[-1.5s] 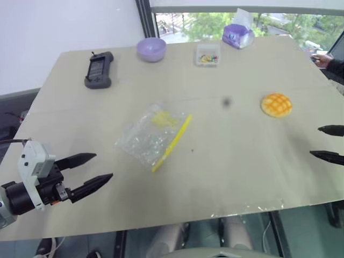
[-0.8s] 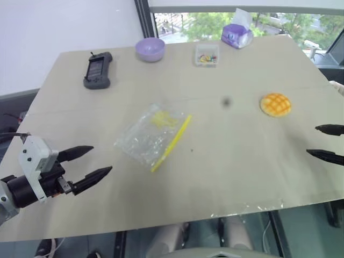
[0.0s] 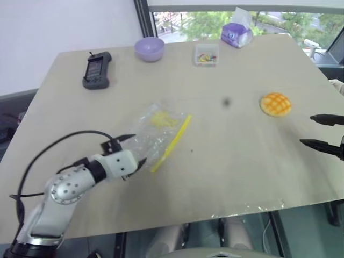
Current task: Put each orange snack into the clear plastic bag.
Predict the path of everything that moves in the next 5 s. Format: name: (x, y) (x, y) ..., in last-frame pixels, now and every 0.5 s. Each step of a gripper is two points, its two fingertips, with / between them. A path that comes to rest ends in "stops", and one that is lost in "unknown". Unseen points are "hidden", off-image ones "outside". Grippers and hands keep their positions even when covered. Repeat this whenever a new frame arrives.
clear plastic bag with yellow zipper: (153, 137) (154, 137) (154, 137) (163, 134) (173, 130) (190, 126) (193, 128) (189, 127) (189, 130) (188, 131) (185, 121)
round orange bun: (276, 104) (275, 104) (275, 104) (276, 106) (276, 106) (275, 106) (271, 105) (271, 105) (270, 104) (266, 103) (266, 103)
left gripper: (136, 134)/(147, 158) (134, 151)/(146, 164) (132, 167)/(146, 170) (150, 158)/(151, 158) (161, 144)/(162, 144) (176, 124)/(177, 125) (180, 126)/(181, 127) (174, 129)/(176, 132) (167, 133)/(171, 144) (188, 139)/(189, 152) (189, 131)/(194, 144)
right gripper: (310, 117)/(300, 140) (311, 120)/(301, 142) (313, 123)/(303, 145) (299, 119)/(287, 141) (282, 116)/(269, 138) (248, 112)/(241, 137) (222, 103)/(223, 123) (217, 112)/(218, 115) (215, 113)/(216, 116) (213, 112)/(214, 114) (213, 110)/(214, 113)

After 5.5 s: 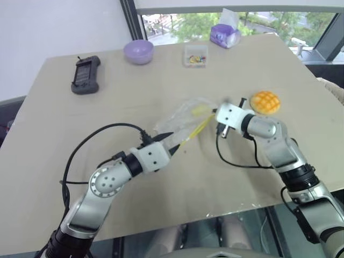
clear plastic bag with yellow zipper: (184, 121) (180, 122) (179, 117) (180, 115) (180, 114) (181, 113) (181, 113) (185, 112) stops
left gripper: (174, 132)/(180, 144) (172, 137)/(178, 148) (168, 134)/(175, 145) (165, 128)/(172, 138) (164, 123)/(173, 132) (164, 121)/(172, 131) (167, 124)/(169, 127) (168, 123)/(170, 126) (169, 123)/(171, 125) stops
right gripper: (212, 110)/(213, 112) (207, 113)/(208, 115) (205, 111)/(206, 114) (203, 109)/(204, 111) (203, 109)/(204, 111) (203, 109)/(203, 111) (205, 107)/(204, 112) (214, 101)/(206, 115) (209, 101)/(201, 115) (194, 109)/(192, 113) (190, 113)/(189, 115)

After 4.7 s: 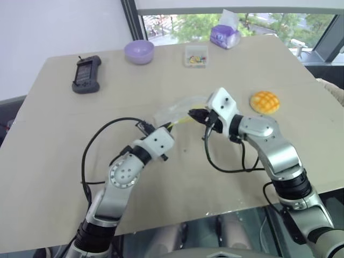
left gripper: (171, 123)/(173, 125) (171, 123)/(173, 125) (172, 123)/(173, 125) (174, 123)/(176, 126) (179, 126)/(180, 128) (179, 123)/(180, 125) (177, 122)/(178, 124) (174, 121)/(175, 123) stops
right gripper: (189, 111)/(188, 113) (191, 114)/(189, 116) (192, 116)/(190, 118) (191, 116)/(190, 118) (192, 116)/(191, 118) (192, 108)/(190, 119) (194, 100)/(190, 124) (219, 97)/(210, 119) (255, 89)/(241, 103) (264, 93)/(256, 101) (258, 98)/(255, 101)

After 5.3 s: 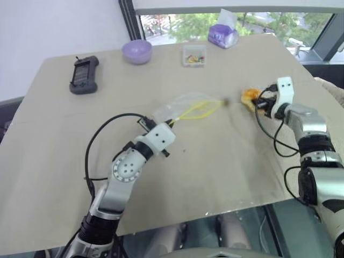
clear plastic bag with yellow zipper: (187, 108) (187, 108) (185, 107) (179, 106) (173, 109) (176, 110) (180, 112) (182, 112) (186, 112) (185, 110) (192, 104)
round orange bun: (255, 101) (218, 114) (207, 117) (200, 113) (188, 113) (188, 110) (192, 112) (190, 113) (191, 113) (191, 111) (198, 102)
left gripper: (172, 120)/(174, 122) (173, 120)/(175, 122) (174, 119)/(176, 121) (176, 119)/(178, 121) (178, 120)/(180, 123) (179, 121)/(181, 123) (180, 121)/(181, 123) (180, 121)/(181, 123) (179, 121)/(181, 123) (178, 120)/(180, 123) (170, 103)/(172, 105)
right gripper: (254, 99)/(251, 101) (222, 110)/(219, 116) (211, 114)/(208, 120) (205, 108)/(202, 113) (191, 110)/(189, 114) (188, 104)/(184, 110) (193, 103)/(186, 114) (214, 105)/(207, 122) (219, 102)/(216, 119) (218, 108)/(218, 111) (222, 91)/(222, 93)

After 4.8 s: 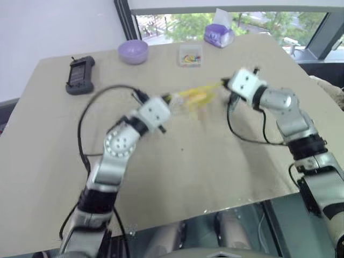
clear plastic bag with yellow zipper: (192, 101) (192, 109) (193, 124) (193, 132) (192, 134) (191, 131) (196, 131) (196, 131) (195, 129) stops
round orange bun: (198, 98) (199, 109) (198, 122) (197, 128) (197, 128) (195, 129) (198, 127) stops
left gripper: (170, 95)/(171, 97) (170, 115)/(172, 117) (168, 130)/(174, 136) (170, 137)/(180, 146) (171, 143)/(180, 152) (171, 148)/(175, 151) (180, 143)/(183, 145) (184, 143)/(186, 145) (182, 141)/(189, 149) (178, 140)/(185, 149) (176, 141)/(183, 150)
right gripper: (221, 80)/(221, 83) (223, 106)/(223, 109) (234, 116)/(231, 129) (217, 121)/(212, 142) (193, 126)/(189, 148) (190, 127)/(186, 150) (183, 129)/(179, 152) (189, 135)/(188, 142) (189, 136)/(189, 139) stops

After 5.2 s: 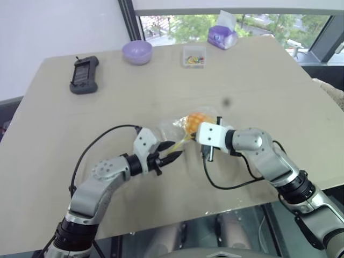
right gripper: (191, 134)/(191, 138) (191, 134)/(191, 138) (187, 128)/(187, 140) (184, 129)/(184, 141) (183, 137)/(183, 140) (188, 138)/(189, 142) (186, 137)/(187, 142) (184, 136)/(186, 143) (183, 134)/(187, 148) (182, 140)/(183, 144) (182, 140)/(183, 144)

